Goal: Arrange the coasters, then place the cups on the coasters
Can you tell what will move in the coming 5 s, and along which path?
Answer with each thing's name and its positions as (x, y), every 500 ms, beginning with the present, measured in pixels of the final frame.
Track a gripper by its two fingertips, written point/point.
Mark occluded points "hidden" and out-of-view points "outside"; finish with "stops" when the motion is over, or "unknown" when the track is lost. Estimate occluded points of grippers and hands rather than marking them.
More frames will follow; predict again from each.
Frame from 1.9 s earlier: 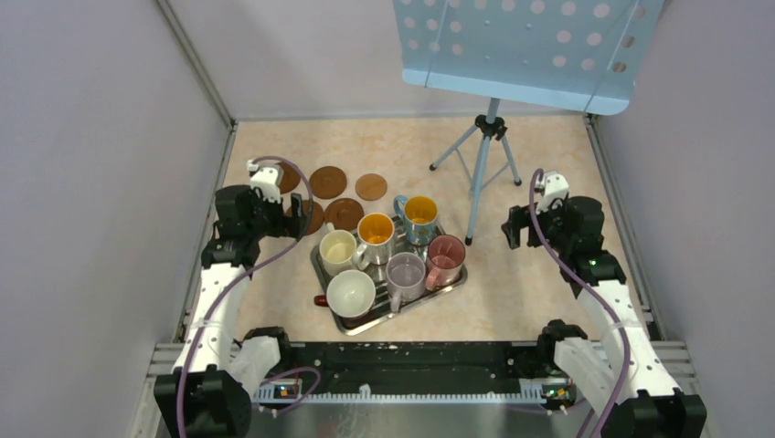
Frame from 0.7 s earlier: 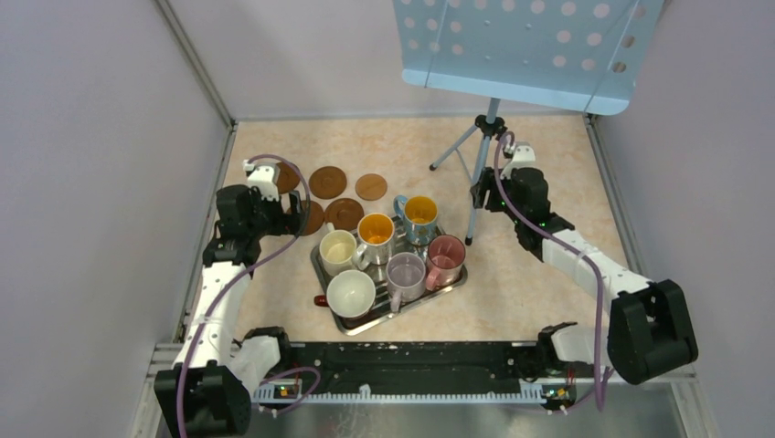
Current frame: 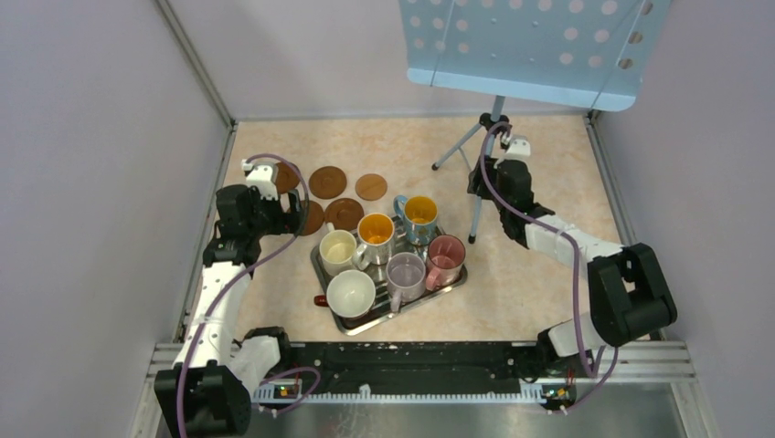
light blue music stand: (518, 94) (534, 84) (545, 68) (550, 61) (554, 56) stops
white mug with orange inside: (375, 238) (375, 238) (375, 238) (375, 238) (375, 238) (375, 238) (375, 238) (375, 238) (375, 238) (374, 247) (379, 257)
blue mug with orange inside: (418, 219) (418, 219) (418, 219) (418, 219) (418, 219) (418, 219) (418, 219) (418, 219) (418, 219) (422, 235) (430, 251)
red mug with white inside: (350, 295) (350, 295) (350, 295) (350, 295) (350, 295) (350, 295) (350, 295) (350, 295) (350, 295) (339, 301) (335, 305)
lilac mug: (406, 277) (406, 277) (406, 277) (406, 277) (406, 277) (406, 277) (406, 277) (406, 277) (406, 277) (397, 292) (394, 305)
pink mug: (444, 260) (444, 260) (444, 260) (444, 260) (444, 260) (444, 260) (444, 260) (444, 260) (444, 260) (440, 281) (439, 301)
robot's left gripper: (273, 210)/(305, 212) (273, 210)/(305, 212) (272, 210)/(304, 213) (273, 211)/(305, 213) (276, 212)/(308, 215) (300, 194)/(324, 205) (315, 203)/(333, 213) (316, 206)/(334, 215) (316, 208)/(334, 219) (317, 209)/(334, 220) (320, 214)/(336, 224)
robot's right gripper: (473, 173)/(493, 176) (485, 163)/(505, 168) (496, 148)/(520, 154) (503, 137)/(526, 142) (504, 142)/(529, 145) (493, 143)/(518, 139) (457, 198)/(465, 196) (443, 229)/(451, 228) (442, 238)/(444, 237) (446, 257)/(447, 257) (454, 280)/(455, 280)

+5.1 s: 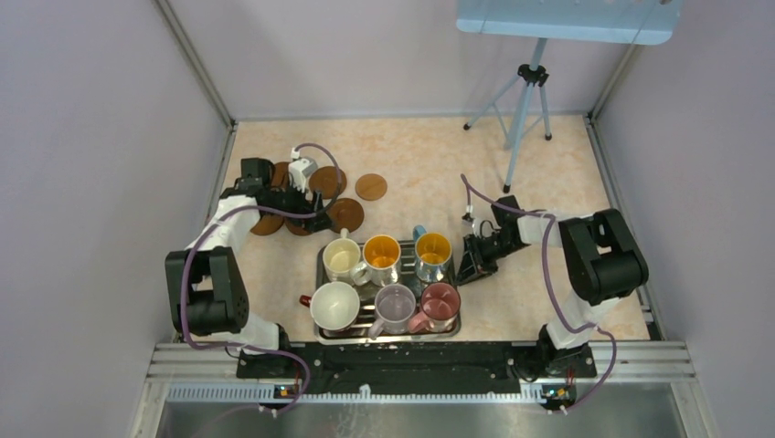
small light brown coaster: (371, 186) (371, 186) (371, 186) (371, 186) (371, 186) (373, 184) (375, 178) (375, 177) (381, 178) (391, 179) (400, 180)
dark brown wooden coaster: (344, 215) (344, 215) (344, 215) (344, 215) (344, 215) (359, 213) (392, 204) (403, 202) (404, 204) stops
robot's left gripper: (319, 214)/(335, 224) (307, 207)/(326, 216) (292, 191)/(313, 199) (300, 191)/(318, 198) (332, 200)/(343, 208) (353, 199)/(355, 200) (383, 189)/(383, 190) (385, 182)/(396, 187) (368, 172)/(382, 178) (364, 170)/(376, 174) (401, 166)/(406, 168)
robot's right gripper: (455, 283)/(458, 284) (468, 252)/(477, 254) (453, 182)/(473, 176) (414, 177)/(432, 168) (410, 181)/(425, 172) (413, 188)/(428, 179) (418, 186)/(433, 178) (419, 191)/(435, 184) (415, 192)/(430, 183) (416, 190)/(431, 182) (446, 175)/(463, 171)

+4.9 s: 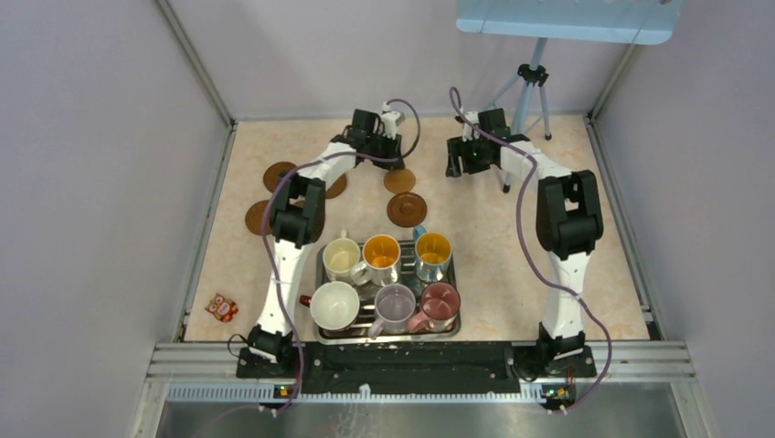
small light brown coaster: (400, 180) (401, 181) (401, 182) (416, 184) (440, 187) (457, 190) (476, 186) (485, 183) (486, 183) (486, 183) (480, 181)
dark brown wooden coaster: (407, 209) (407, 209) (407, 209) (407, 209) (407, 209) (406, 209) (404, 192) (407, 182) stops
robot's left gripper: (400, 166)/(405, 167) (421, 166)/(433, 170) (352, 142)/(367, 144) (355, 174)/(369, 177) (369, 183)/(383, 190) (396, 200)/(408, 211) (400, 178)/(412, 188) (407, 168)/(421, 178) (386, 168)/(403, 179) (379, 174)/(396, 183) (382, 178)/(398, 186)
robot's right gripper: (445, 175)/(462, 171) (448, 179)/(465, 175) (412, 178)/(428, 170) (414, 177)/(424, 172) (451, 186)/(461, 182) (470, 185)/(479, 181) (486, 179)/(496, 175) (475, 173)/(486, 169) (472, 170)/(485, 164) (470, 192)/(483, 187) (460, 185)/(469, 181)

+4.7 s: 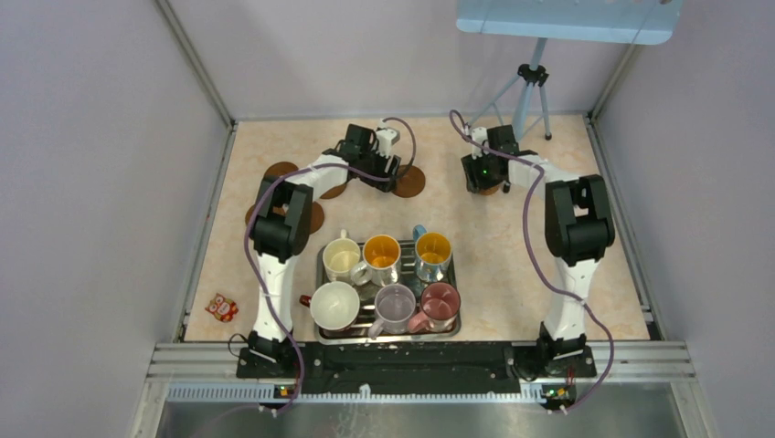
small light brown coaster: (484, 183) (475, 180) (466, 178) stops
dark brown wooden coaster: (327, 183) (327, 183) (327, 183) (327, 183) (327, 183) (327, 183) (327, 183) (327, 183) (329, 182) (351, 182) (364, 180)
robot's left gripper: (380, 179)/(396, 188) (383, 178)/(398, 186) (388, 175)/(403, 182) (396, 169)/(406, 172) (403, 164)/(410, 167) (404, 158)/(417, 162) (333, 154)/(355, 160) (312, 180)/(330, 183) (311, 184)/(326, 186) (329, 178)/(339, 179) (348, 175)/(359, 177)
robot's right gripper: (467, 189)/(478, 184) (453, 182)/(462, 177) (445, 179)/(452, 174) (443, 179)/(452, 175) (442, 181)/(452, 176) (440, 176)/(451, 172) (440, 171)/(461, 163) (468, 183)/(490, 177) (472, 196)/(494, 188) stops

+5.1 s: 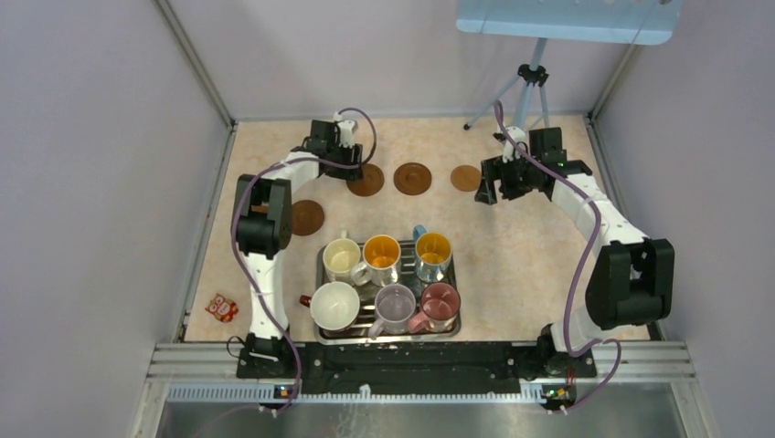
dark brown wooden coaster: hidden (282, 178) (282, 178) (283, 178) (300, 177) (318, 177) stops
dark brown wooden coaster: (265, 218) (265, 218) (265, 218) (265, 218) (265, 218) (265, 218) (265, 218) (265, 218) (265, 217) (264, 211) (263, 198)
robot's left gripper: (346, 174)/(361, 177) (287, 169)/(309, 168) (261, 181)/(281, 179) (266, 177)/(278, 176) (290, 173)/(299, 173) (303, 174)/(312, 175) (301, 178)/(317, 179) (264, 179)/(285, 179) (246, 225)/(267, 225) (248, 215)/(260, 215) (247, 195)/(259, 194)
robot's right gripper: (476, 198)/(499, 190) (475, 204)/(497, 196) (475, 210)/(496, 200) stops

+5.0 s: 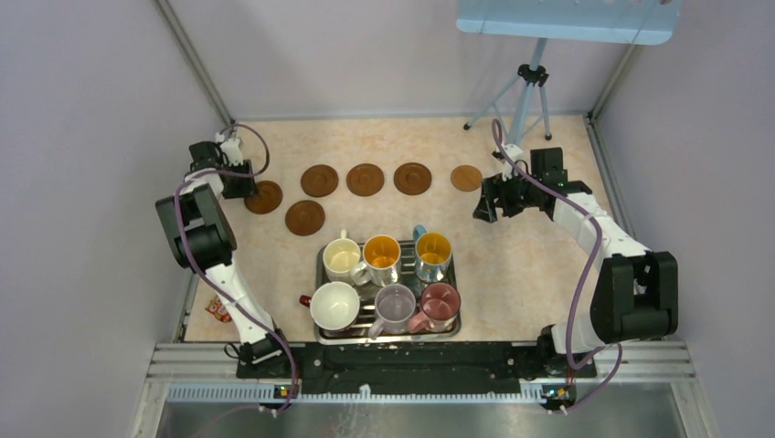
dark brown wooden coaster: (263, 197) (270, 190) (277, 183) stops
dark brown wooden coaster: (304, 218) (304, 218) (304, 218) (304, 218) (304, 218) (303, 218) (275, 221) (250, 208) (239, 193) (237, 187) (237, 185)
robot's left gripper: (248, 194)/(260, 192) (262, 181)/(273, 180) (260, 179)/(276, 177) (252, 172)/(273, 172) (273, 209)/(294, 210) (282, 214)/(301, 217) (261, 221)/(273, 221) (230, 209)/(241, 209) (220, 193)/(232, 193) (219, 184)/(232, 183) (216, 175)/(236, 174)

